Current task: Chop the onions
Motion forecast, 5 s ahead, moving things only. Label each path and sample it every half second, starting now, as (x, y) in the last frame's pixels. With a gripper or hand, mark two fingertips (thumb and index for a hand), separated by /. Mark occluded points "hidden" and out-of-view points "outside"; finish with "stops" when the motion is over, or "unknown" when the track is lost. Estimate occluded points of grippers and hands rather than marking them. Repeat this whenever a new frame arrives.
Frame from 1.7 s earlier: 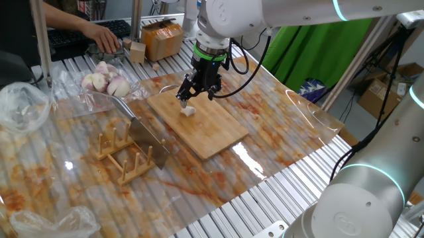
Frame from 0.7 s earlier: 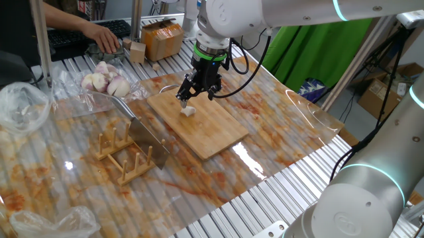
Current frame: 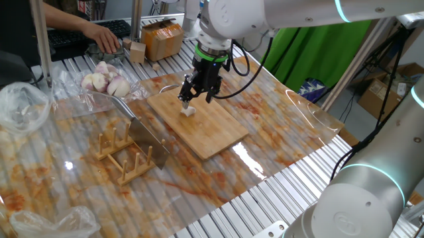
human hand: (119, 46)/(115, 52) (105, 33)/(104, 38) (91, 20)/(94, 25) (78, 7)/(83, 12) (70, 7)/(75, 12) (63, 7)/(66, 13) (59, 8)/(61, 14) (60, 10)/(63, 17) (60, 12)/(62, 18) stops
gripper: (185, 107)/(207, 102) (190, 108)/(200, 106) (193, 108)/(198, 107) (192, 109)/(197, 108) (192, 111)/(197, 110) (195, 116)/(198, 115) (187, 121)/(187, 121) (171, 127)/(171, 127) (160, 121)/(160, 121) stops

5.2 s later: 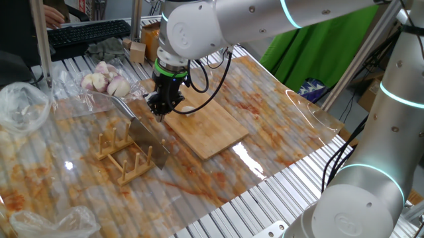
gripper: (158, 120)/(158, 120) (158, 120)/(158, 120) (158, 121)/(158, 121) (156, 121)/(156, 121) (152, 119)/(152, 119) (146, 120)/(151, 119) (144, 122)/(149, 121) (143, 125)/(148, 123) (142, 128)/(147, 127) (142, 133)/(147, 131) (142, 138)/(146, 136)

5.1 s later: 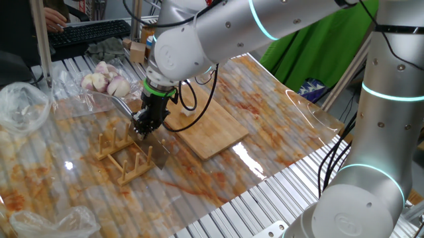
steel cleaver: (143, 136) (143, 136) (143, 136) (143, 136) (143, 137) (143, 135) (145, 130) (151, 118) (158, 109) (168, 100) (172, 94)
gripper: (141, 139)/(146, 137) (141, 142)/(145, 140) (141, 144)/(146, 143) (141, 145)/(143, 144) (141, 145)/(141, 145) (140, 144)/(140, 143) (141, 136)/(141, 136) (148, 123)/(148, 123) (156, 113)/(157, 113) (165, 106)/(165, 106) (170, 98)/(170, 98)

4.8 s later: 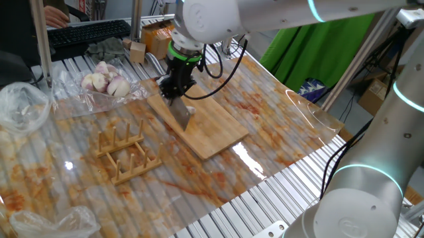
steel cleaver: (172, 97) (174, 90) (174, 90) (174, 90) (183, 90) (194, 91) (201, 92) (202, 95) (200, 97) (195, 100) (190, 103)
human hand: (68, 19)/(66, 25) (61, 15)/(58, 20) (62, 15)/(59, 21) (63, 16)/(61, 22) stops
gripper: (169, 102)/(169, 102) (170, 96)/(170, 96) (170, 96)/(171, 96) (171, 96)/(171, 96) (170, 96)/(171, 96) (189, 95)/(189, 95) (200, 96)/(201, 96) (200, 99)/(200, 99) (199, 102)/(199, 102) (194, 103)/(194, 103) (188, 108)/(188, 108)

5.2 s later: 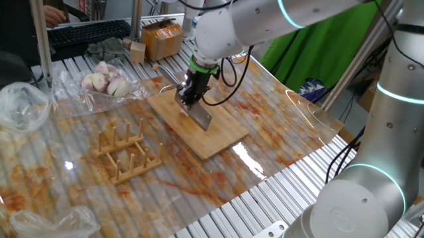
steel cleaver: (189, 104) (187, 108) (185, 110) (184, 110) (183, 110) (183, 106) (189, 99) (196, 92) (194, 96) stops
gripper: (187, 108)/(188, 108) (185, 112)/(185, 112) (183, 115)/(183, 115) (183, 115)/(183, 115) (181, 115)/(182, 115) (181, 111)/(181, 111) (186, 97)/(187, 97) (193, 95)/(193, 95) (192, 100)/(193, 100) stops

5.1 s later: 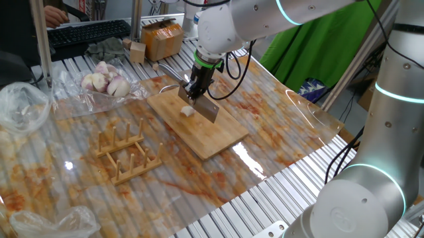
steel cleaver: (193, 99) (193, 100) (193, 101) (193, 101) (193, 102) (193, 102) (193, 103) (193, 103) (193, 103) (192, 104) (191, 108)
gripper: (192, 103)/(192, 103) (192, 104)/(192, 104) (191, 105)/(192, 105) (191, 106)/(191, 106) (191, 106)/(191, 106) (191, 106)/(191, 106) (191, 107)/(191, 107) (191, 107)/(191, 107) (191, 106)/(191, 106) (191, 110)/(191, 110) (190, 113)/(190, 113)

